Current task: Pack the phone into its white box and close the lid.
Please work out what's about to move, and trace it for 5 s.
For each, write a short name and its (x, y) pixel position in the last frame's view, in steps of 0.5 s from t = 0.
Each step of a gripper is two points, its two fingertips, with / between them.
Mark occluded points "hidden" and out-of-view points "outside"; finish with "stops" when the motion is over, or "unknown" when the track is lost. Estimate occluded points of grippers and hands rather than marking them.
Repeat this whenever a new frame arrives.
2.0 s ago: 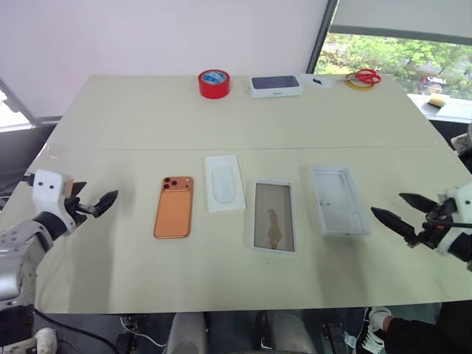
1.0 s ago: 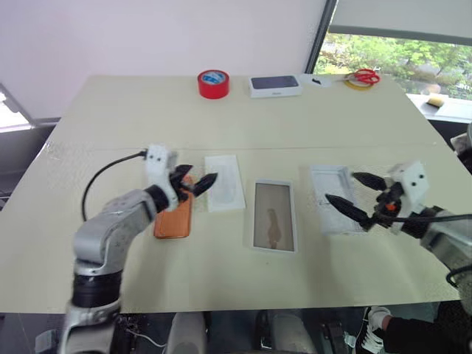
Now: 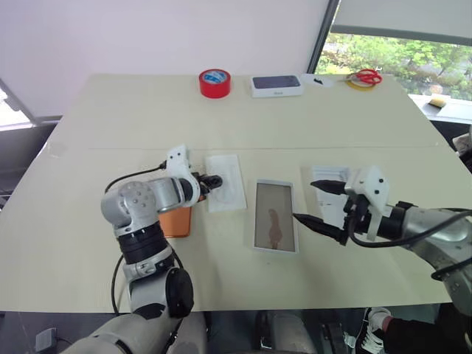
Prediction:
white insert tray: (225, 183) (228, 180) (224, 165) (220, 164) (217, 161) (236, 174) (250, 191) (249, 194) (246, 194) stops
white box base with brown interior: (274, 216) (274, 216) (274, 216) (276, 217) (249, 193) (249, 195) stops
left gripper: (222, 181)/(212, 182) (218, 181)/(214, 183) (208, 167)/(206, 170) (204, 165)/(202, 168) (201, 162)/(199, 165) (221, 174)/(219, 178) (234, 185)/(231, 190) (222, 181)/(217, 181) (204, 201)/(192, 185) (197, 207)/(185, 191) (192, 212)/(179, 196)
right gripper: (292, 215)/(310, 184) (287, 222)/(303, 190) (279, 269)/(285, 232) (272, 255)/(275, 249) (250, 227)/(253, 217) (264, 223)/(271, 197) (277, 213)/(285, 190) (269, 197)/(276, 182) (246, 195)/(249, 188) (240, 196)/(243, 191) (235, 198)/(237, 194)

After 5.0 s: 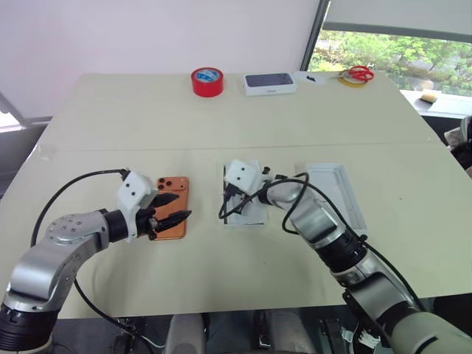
orange phone: (174, 207) (174, 207) (174, 207) (174, 207) (174, 207) (185, 207) (186, 204) (184, 204) (200, 196) (226, 183) (241, 189)
left gripper: (192, 212)/(179, 196) (192, 211)/(180, 196) (193, 210)/(181, 196) (180, 205)/(168, 198) (177, 209)/(170, 212) (189, 209)/(178, 212) (193, 199)/(183, 207) (190, 200)/(184, 205) (203, 193)/(199, 198) (227, 182)/(222, 186) (241, 185)/(233, 190)
right gripper: (235, 198)/(237, 194) (234, 199)/(237, 195) (233, 199)/(236, 196) (219, 202)/(221, 198) (190, 209)/(190, 204) (201, 209)/(201, 204) (202, 208)/(202, 204) (200, 208)/(200, 204) (221, 205)/(222, 201) (257, 199)/(259, 197) (276, 202)/(278, 199)

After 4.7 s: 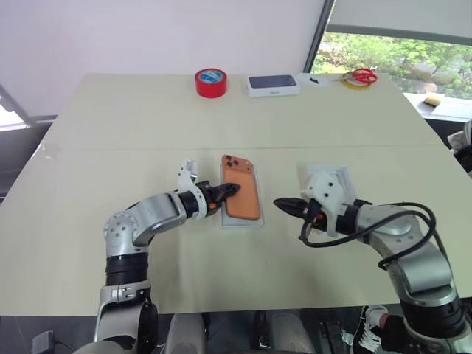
orange phone: (240, 187) (241, 190) (241, 193) (245, 196) (255, 198) (271, 205) (306, 224) (306, 229) stops
white insert tray: (242, 195) (242, 195) (242, 195) (246, 196) (256, 199) (272, 205) (306, 225) (307, 229) stops
white box base with brown interior: (242, 197) (242, 197) (242, 197) (246, 198) (256, 200) (272, 206) (306, 226) (307, 230) stops
white box lid with orange phone picture: (340, 200) (340, 200) (340, 200) (341, 200) (345, 201) (349, 202) (355, 203) (355, 203) (355, 203) (322, 188) (290, 173)
left gripper: (240, 187)/(236, 190) (241, 185)/(231, 191) (242, 183)/(226, 191) (238, 187)/(227, 191) (241, 195)/(235, 198) (251, 205)/(248, 208) (279, 221)/(277, 223) (264, 215)/(261, 217) (254, 209)/(251, 212) (245, 200)/(242, 203) (236, 191)/(233, 193)
right gripper: (274, 202)/(276, 200) (278, 201)/(280, 199) (282, 200)/(284, 198) (283, 201)/(285, 199) (281, 205)/(283, 201) (289, 212)/(290, 207) (325, 228)/(327, 222) (331, 221)/(341, 212) (329, 211)/(349, 201) (303, 193)/(317, 188) (277, 175)/(285, 174)

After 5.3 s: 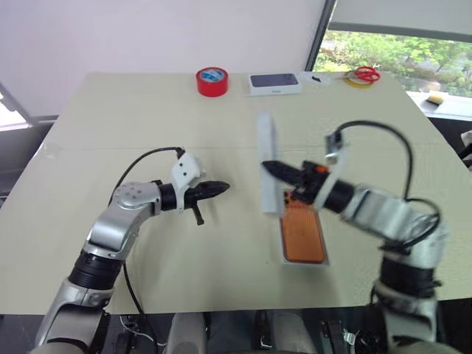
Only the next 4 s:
white box lid with orange phone picture: (271, 164) (261, 206) (295, 223) (304, 226) (305, 226) (310, 226) stops
left gripper: (230, 185)/(227, 188) (245, 199)/(243, 203) (280, 212)/(277, 215) (266, 213)/(264, 216) (270, 226)/(268, 228) (282, 223)/(280, 226) (287, 214)/(285, 216) (285, 196)/(283, 199) (277, 187)/(274, 190)
right gripper: (262, 164)/(265, 167) (262, 188)/(265, 192) (316, 189)/(320, 193) (331, 204)/(335, 204) (329, 219)/(332, 216) (326, 227)/(329, 223) (326, 234)/(329, 231) (327, 232)/(330, 230) (330, 223)/(333, 221)

